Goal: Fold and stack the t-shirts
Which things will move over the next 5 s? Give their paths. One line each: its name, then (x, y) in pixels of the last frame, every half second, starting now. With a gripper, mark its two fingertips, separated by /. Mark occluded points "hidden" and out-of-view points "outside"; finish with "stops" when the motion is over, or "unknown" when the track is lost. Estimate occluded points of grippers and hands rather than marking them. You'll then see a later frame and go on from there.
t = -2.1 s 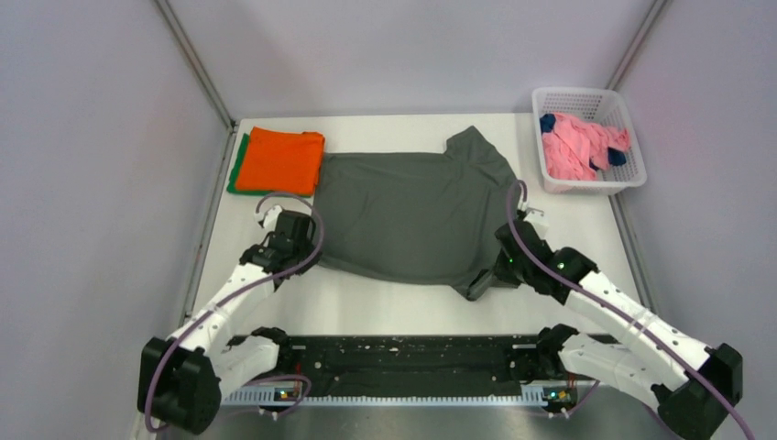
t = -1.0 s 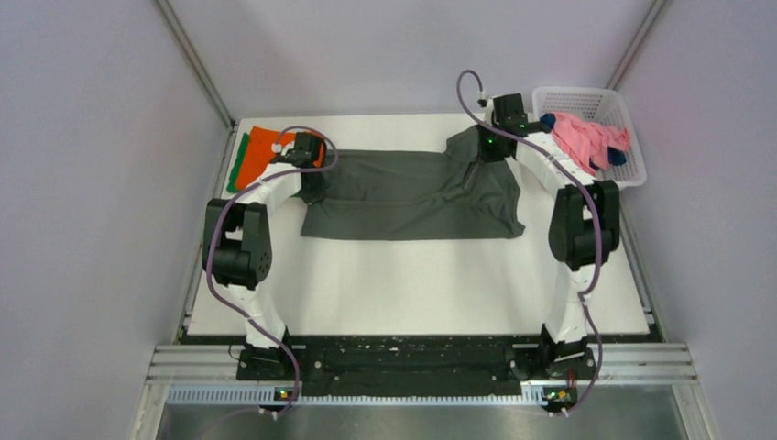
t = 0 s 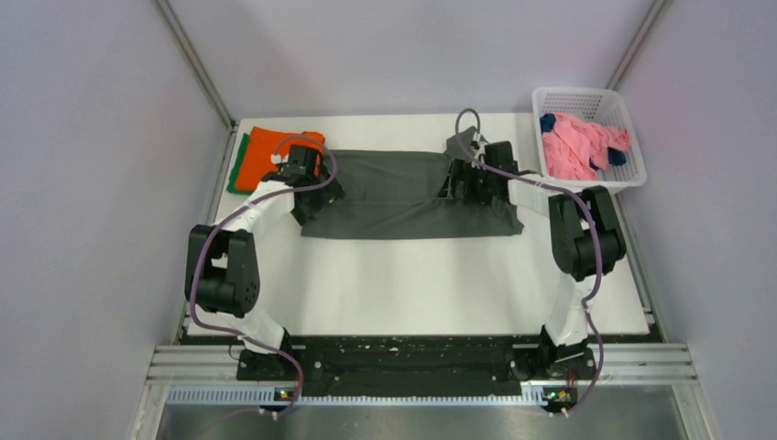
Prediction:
dark grey t-shirt: (419, 194) (419, 194) (419, 194) (423, 217) (426, 258) (426, 269) stops
robot's left gripper: (315, 218)/(341, 198) (314, 219)/(340, 200) (329, 213)/(353, 195) (328, 246)/(353, 227) (321, 297)/(347, 276) (306, 264)/(333, 243) (300, 239)/(326, 218) (315, 225)/(332, 214) (325, 221)/(325, 221) stops
robot's right gripper: (436, 197)/(461, 201) (421, 164)/(446, 166) (458, 199)/(486, 204) (476, 233)/(504, 245) (472, 267)/(502, 277) (450, 261)/(481, 268) (431, 218)/(461, 224) (466, 201)/(499, 207) (462, 178)/(492, 180) (468, 190)/(492, 191) (483, 193)/(485, 194)

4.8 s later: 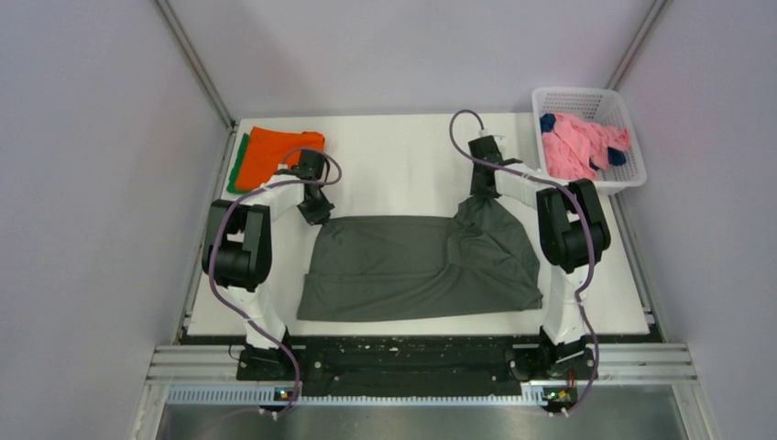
dark grey t-shirt: (426, 265) (425, 266) (423, 270) (420, 280) (420, 280) (420, 279) (417, 274) (411, 246) (414, 221) stops
robot's left gripper: (324, 222)/(324, 222) (323, 215)/(323, 215) (319, 230)/(319, 230) (320, 255)/(320, 255) (305, 285)/(324, 271) (324, 258)/(352, 242) (341, 287)/(369, 273) (368, 297)/(394, 283) (414, 283)/(444, 273) (406, 278)/(440, 270) (364, 298)/(388, 290)
robot's right gripper: (480, 193)/(488, 194) (488, 192)/(489, 192) (493, 209)/(493, 209) (507, 246)/(507, 246) (506, 268)/(524, 272) (477, 252)/(510, 259) (470, 252)/(499, 266) (435, 173)/(460, 182) (405, 140)/(426, 146) (410, 127)/(436, 128) (452, 227)/(480, 232)

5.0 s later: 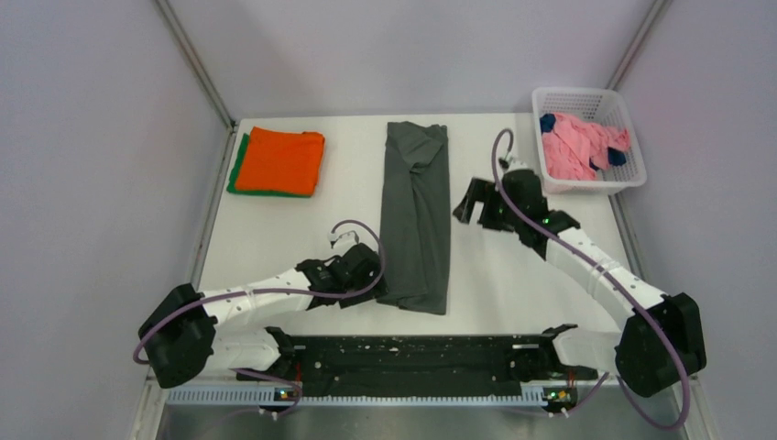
dark grey t-shirt: (415, 218) (415, 218) (416, 220) (418, 244) (418, 237) (415, 217) (413, 209) stops
robot's left gripper: (361, 298)/(387, 289) (380, 294)/(387, 291) (389, 296)/(389, 296) (397, 336)/(397, 336) (400, 285)/(400, 285) (388, 236)/(388, 236) (383, 216)/(383, 216) (368, 215)/(396, 204) (347, 238)/(376, 225) (341, 272)/(369, 257) (349, 273)/(377, 259)
robot's right gripper: (454, 212)/(483, 217) (441, 301)/(458, 303) (440, 313)/(440, 313) (452, 338)/(452, 338) (442, 296)/(442, 296) (441, 243)/(442, 243) (438, 220)/(438, 220) (429, 198)/(448, 204) (423, 220)/(448, 222) (389, 209)/(415, 209) (412, 212)/(441, 212)

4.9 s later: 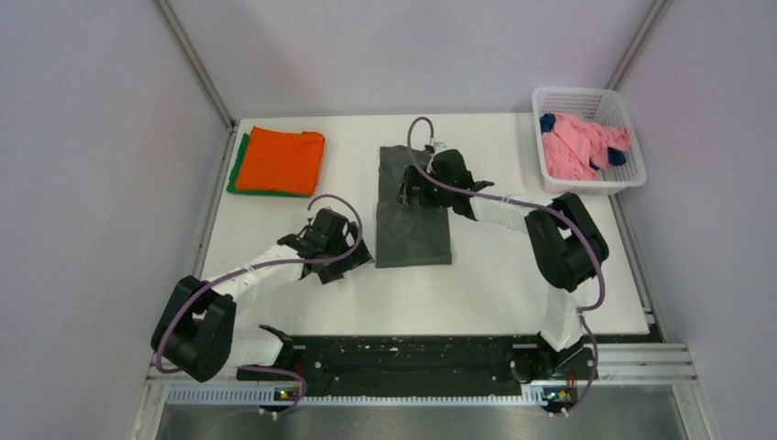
dark grey t-shirt: (413, 208) (413, 208) (413, 208) (413, 209) (413, 210) (411, 231) (416, 234) (419, 227) (419, 219) stops
robot's left gripper: (343, 275)/(372, 260) (370, 265)/(389, 256) (375, 265)/(391, 257) (374, 265)/(389, 257) (375, 266)/(384, 261) (378, 282)/(378, 282) (383, 279)/(383, 279) (382, 222)/(382, 222) (382, 191)/(382, 191) (383, 189)/(383, 189) (366, 187)/(392, 173)
robot's right gripper: (396, 200)/(423, 200) (435, 242)/(462, 246) (438, 255)/(454, 260) (447, 266)/(447, 266) (446, 268)/(446, 268) (449, 283)/(449, 283) (449, 277)/(449, 277) (457, 223)/(457, 223) (456, 194)/(457, 194) (448, 191)/(449, 191) (437, 177)/(460, 187)

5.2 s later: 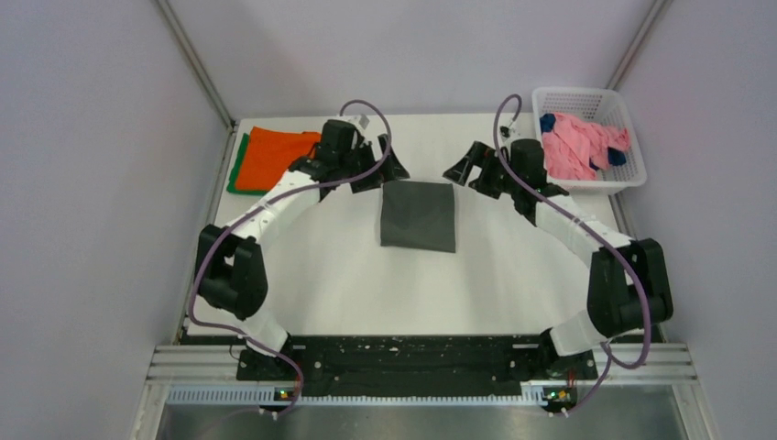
dark grey t-shirt: (418, 216) (415, 217) (415, 218) (414, 219) (417, 220) (385, 203) (337, 169) (311, 157) (303, 154) (294, 156) (285, 159)
robot's left gripper: (381, 185)/(407, 176) (389, 240)/(414, 230) (383, 232)/(411, 224) (373, 223)/(399, 214) (398, 218)/(398, 218) (352, 186)/(352, 186) (304, 148)/(304, 148) (295, 137)/(295, 137) (289, 133)/(289, 133) (275, 147)/(275, 147) (261, 153)/(261, 153)
robot's right gripper: (444, 175)/(467, 184) (432, 215)/(451, 228) (437, 203)/(458, 211) (417, 225)/(437, 233) (443, 207)/(468, 212) (455, 207)/(482, 212) (459, 207)/(487, 213) (460, 210)/(489, 216) (461, 211)/(490, 218) (463, 213)/(493, 219) (465, 215)/(496, 222)

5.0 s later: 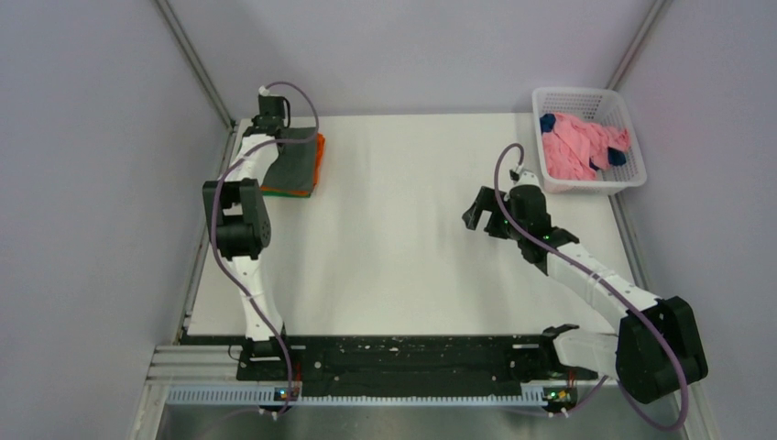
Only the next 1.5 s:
robot's left gripper: (262, 153)/(262, 153) (242, 147)/(273, 146) (280, 148)/(315, 137) (324, 247)/(355, 240)
robot's right gripper: (465, 215)/(496, 222) (467, 215)/(497, 222) (478, 210)/(510, 219) (494, 216)/(526, 227)

